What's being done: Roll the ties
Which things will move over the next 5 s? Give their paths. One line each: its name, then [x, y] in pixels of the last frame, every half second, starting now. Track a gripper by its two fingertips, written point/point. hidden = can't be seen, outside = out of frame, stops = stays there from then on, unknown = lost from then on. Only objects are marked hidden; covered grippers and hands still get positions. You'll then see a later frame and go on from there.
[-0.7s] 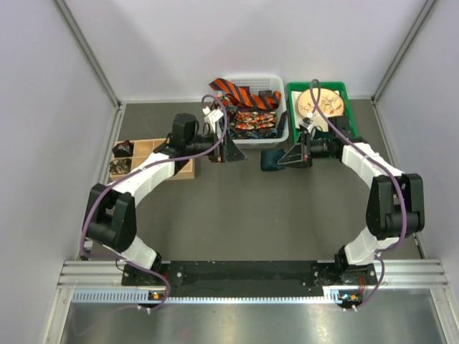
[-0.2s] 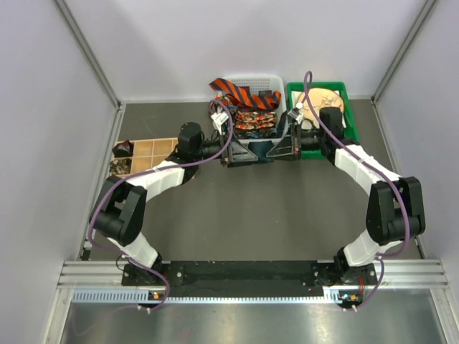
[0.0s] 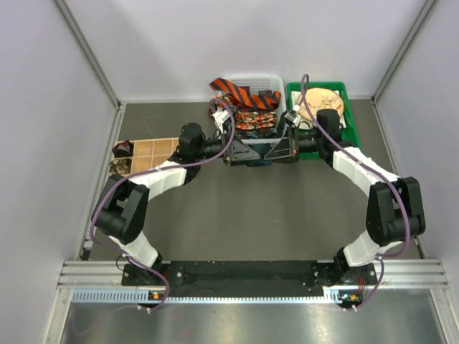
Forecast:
dark teal rolled tie: [259, 155] [258, 156] [257, 158] [241, 159] [211, 161] [181, 163] [155, 165] [142, 164] [142, 157] [145, 159] [143, 164]
robot's left gripper: [255, 160]/[259, 156] [259, 161]/[261, 158] [259, 162]/[261, 158] [258, 160]/[259, 158] [229, 159]/[234, 157] [178, 162]/[185, 160] [153, 168]/[161, 165] [136, 160]/[144, 161] [140, 161]/[148, 161] [145, 160]/[152, 157] [142, 167]/[150, 164]
robot's right gripper: [264, 159]/[264, 159] [262, 160]/[262, 160] [263, 163]/[263, 163] [263, 162]/[263, 163] [264, 157]/[272, 163] [272, 158]/[281, 165] [274, 158]/[281, 169] stops

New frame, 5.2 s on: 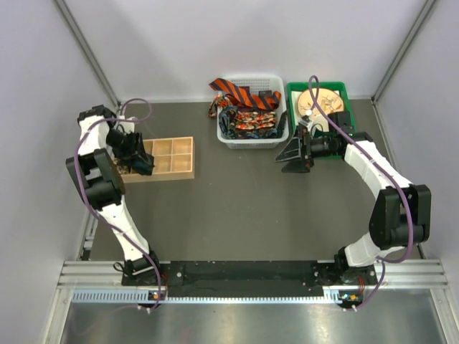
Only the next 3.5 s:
robot's left gripper: [141, 166]/[149, 164] [139, 168]/[148, 165] [137, 171]/[146, 168] [138, 172]/[150, 171] [137, 170]/[153, 168] [134, 162]/[156, 159] [147, 132]/[171, 136] [181, 131]/[203, 141]
robot's right gripper: [275, 160]/[282, 170] [275, 160]/[282, 170] [275, 160]/[282, 170] [275, 161]/[282, 171] [275, 162]/[282, 171] [275, 162]/[282, 171] [278, 152]/[289, 155] [307, 142]/[329, 139]

